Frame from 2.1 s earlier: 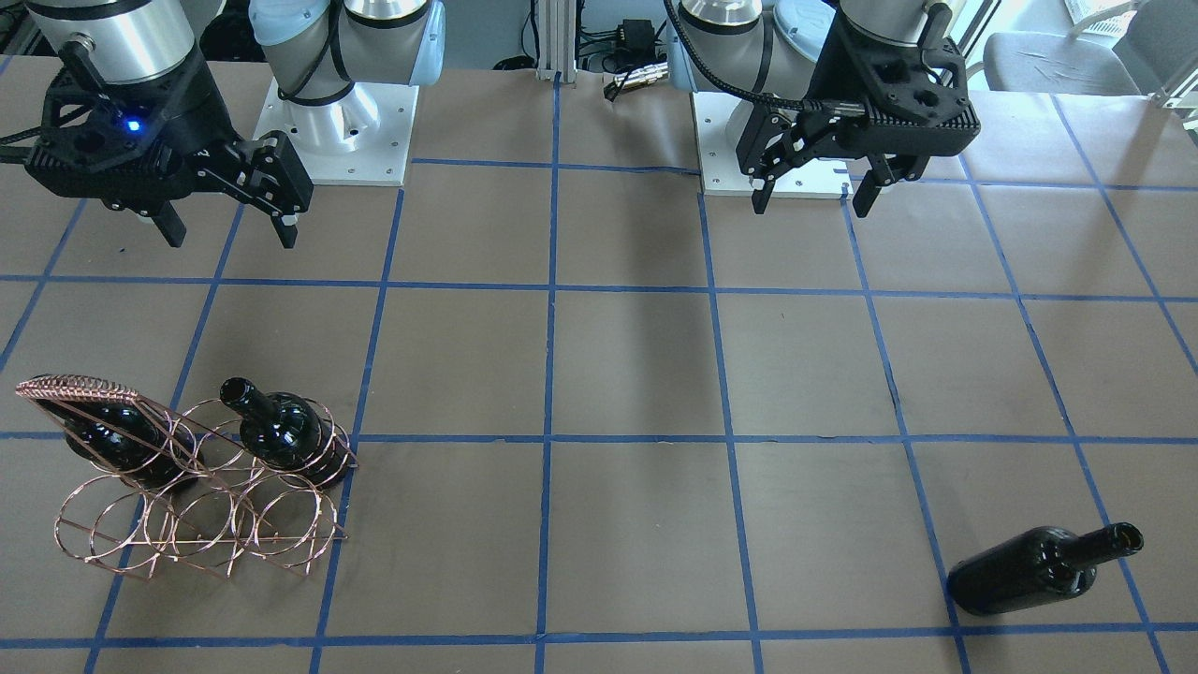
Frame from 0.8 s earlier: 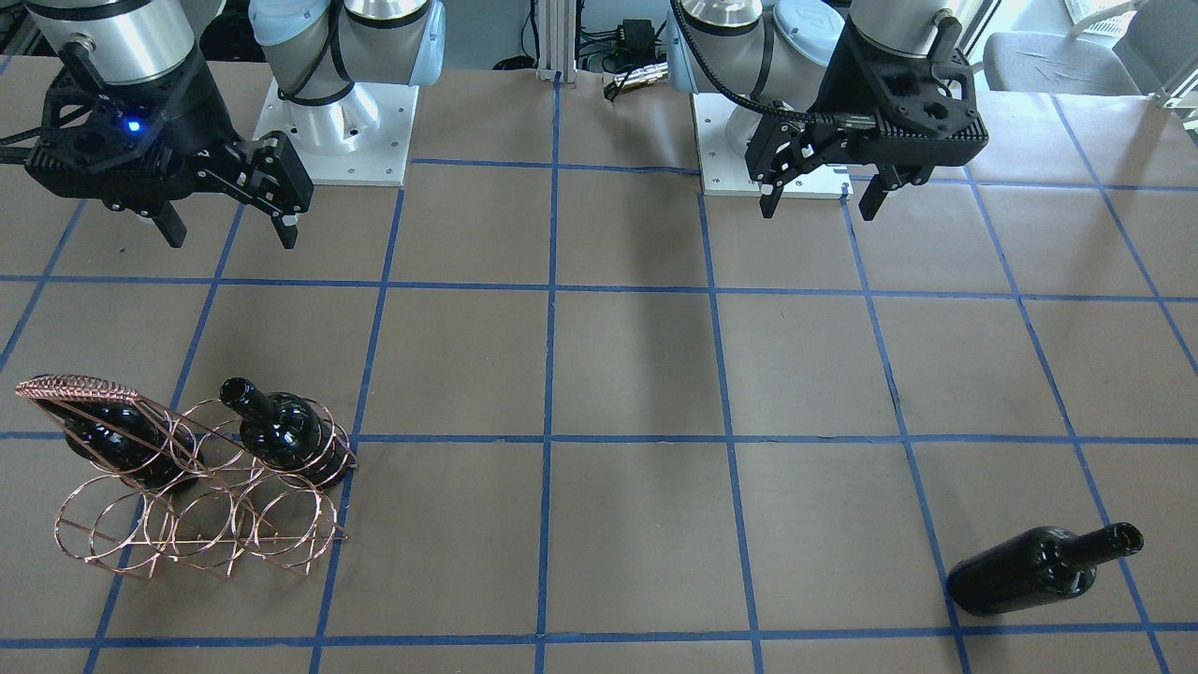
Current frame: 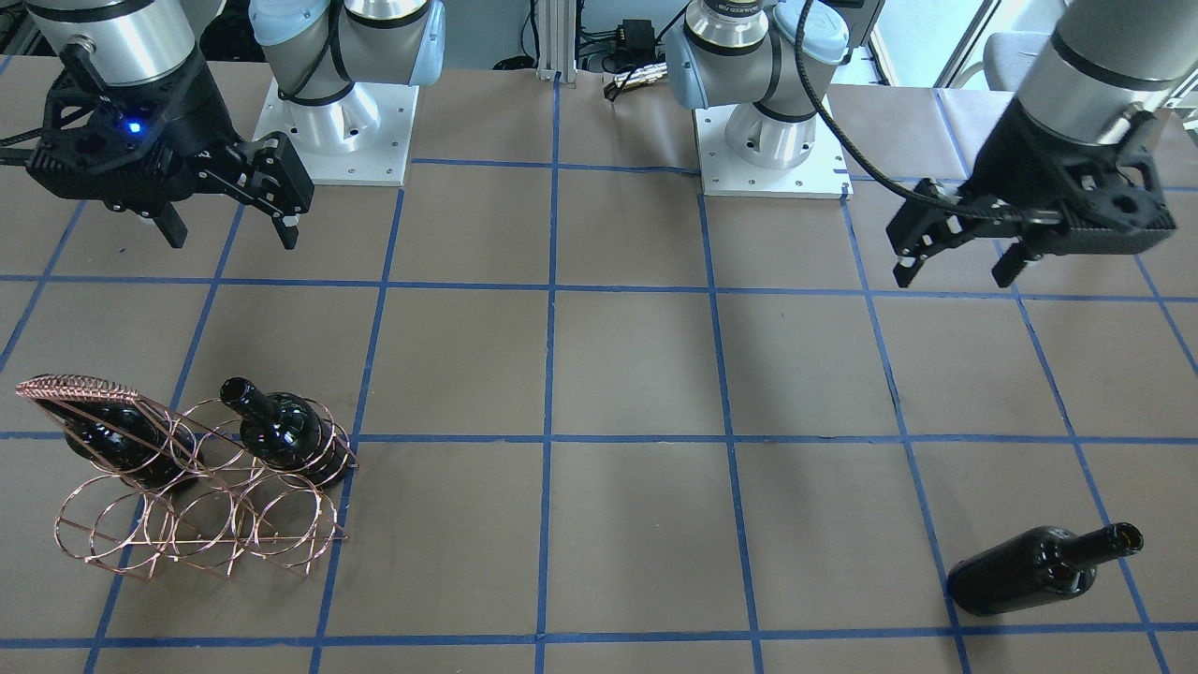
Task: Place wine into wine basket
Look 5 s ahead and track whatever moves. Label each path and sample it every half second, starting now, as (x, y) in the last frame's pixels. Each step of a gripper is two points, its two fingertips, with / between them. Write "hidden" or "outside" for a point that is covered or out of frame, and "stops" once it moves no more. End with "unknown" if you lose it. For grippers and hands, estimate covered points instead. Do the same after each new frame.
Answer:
dark wine bottle: (1035, 569) (1035, 569) (1035, 569) (1035, 569) (1035, 569) (1035, 569) (1034, 569) (1033, 569) (987, 550) (938, 530) (805, 469)
robot's left gripper: (995, 272)/(899, 274) (1140, 367)/(1037, 368) (1193, 458)/(1094, 459) (1186, 519)/(1092, 518) (1163, 546)/(1074, 545) (1135, 548)/(1070, 548) (1125, 541)/(1067, 540) (1108, 542)/(1076, 542) (1091, 533)/(1059, 532) (961, 477)/(929, 479) (785, 396)/(756, 400)

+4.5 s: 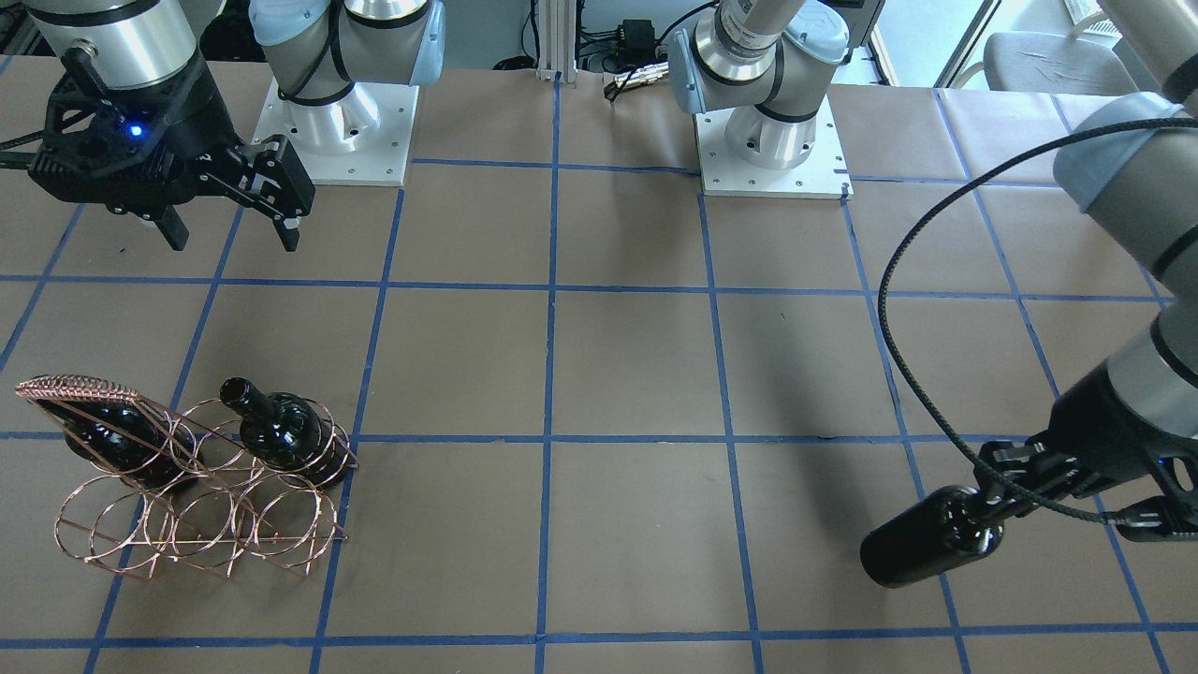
dark wine bottle: (942, 532) (809, 470) (676, 409) (599, 373) (586, 369) stops
robot's left gripper: (965, 479)/(933, 481) (790, 398)/(760, 402) (668, 342)/(639, 346) (628, 320)/(600, 324) (618, 314)/(588, 316) (663, 310)/(583, 317) (778, 309)/(688, 322) (939, 306)/(843, 318) (999, 285)/(903, 301) (1014, 273)/(920, 290) (1001, 261)/(906, 275)
robot's right gripper: (292, 240)/(184, 237) (291, 240)/(184, 237) (292, 241)/(185, 239) (292, 242)/(185, 240) (291, 242)/(184, 239) (302, 232)/(195, 232) (336, 215)/(236, 220) (399, 225)/(301, 223) (577, 260)/(485, 256) (638, 289)/(556, 280) (609, 309)/(533, 301)

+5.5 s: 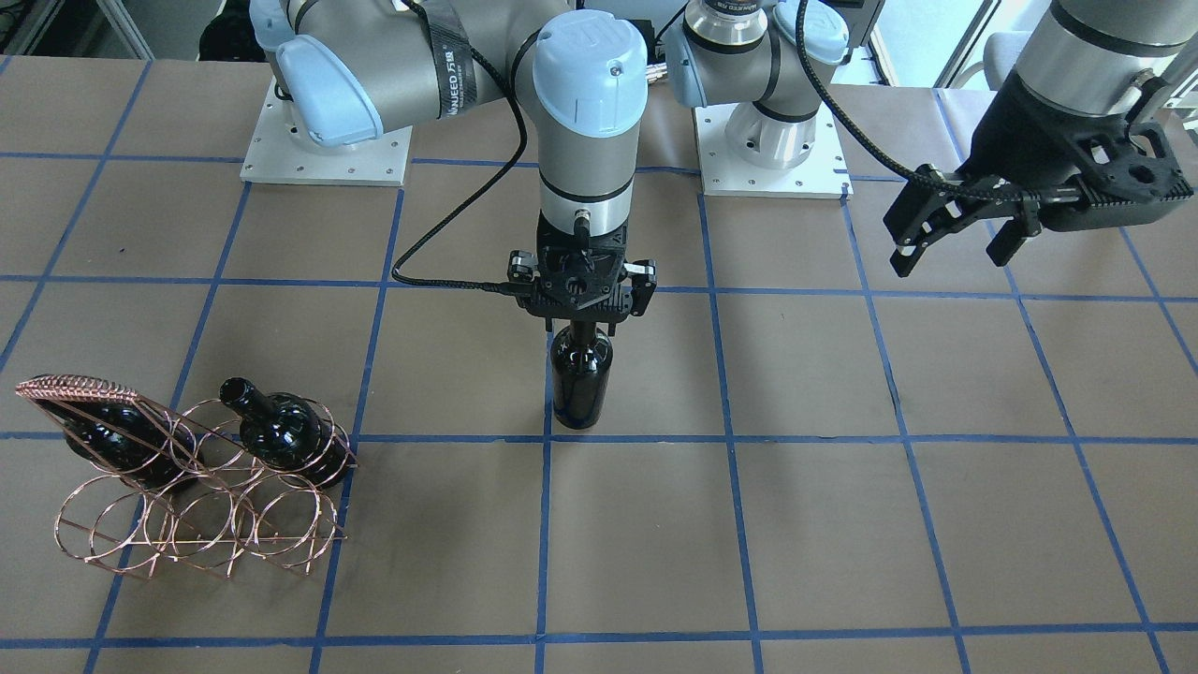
dark wine bottle: (580, 369) (568, 361) (557, 353) (473, 312) (311, 237) (250, 264) (216, 318) (182, 372) (173, 394) (176, 403) (183, 413)
robot's left gripper: (996, 256)/(902, 269) (992, 250)/(898, 262) (983, 243)/(890, 255) (959, 233)/(868, 245) (873, 211)/(782, 224) (853, 203)/(762, 214) (850, 196)/(756, 200) (857, 208)/(765, 212) stops
robot's right gripper: (609, 312)/(542, 306) (602, 313)/(555, 309) (593, 313)/(565, 311) (496, 255)/(465, 251) (295, 160)/(259, 156) (154, 163)/(114, 161) (122, 265)/(82, 262) (126, 326)/(87, 323) (124, 350)/(85, 348) (125, 352)/(86, 351) (130, 359)/(91, 359)

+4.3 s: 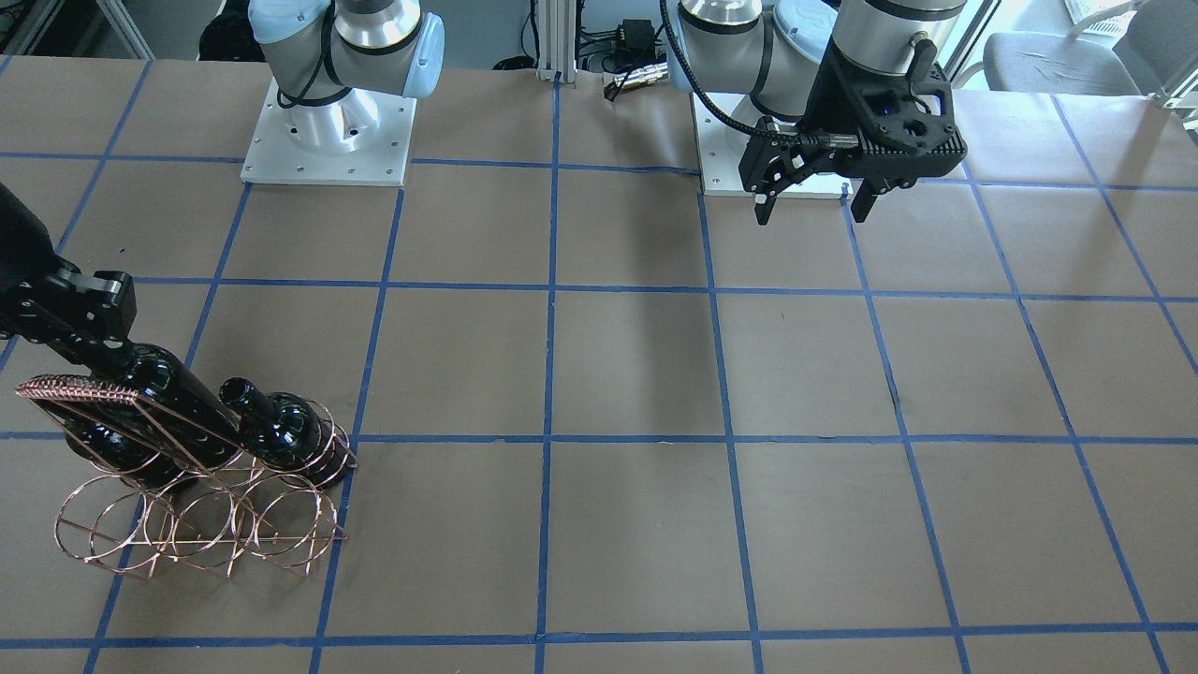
dark wine bottle: (174, 401) (181, 410) (187, 419) (194, 428) (199, 432) stops
robot's right gripper: (125, 351)/(86, 350) (127, 357)/(88, 357) (132, 361)/(94, 361) (153, 382)/(117, 382) (172, 389)/(138, 390) (179, 391)/(146, 392) (184, 388)/(151, 389) (183, 366)/(92, 366) (246, 258)/(131, 254) (346, 231)/(236, 222) (349, 241)/(244, 232)

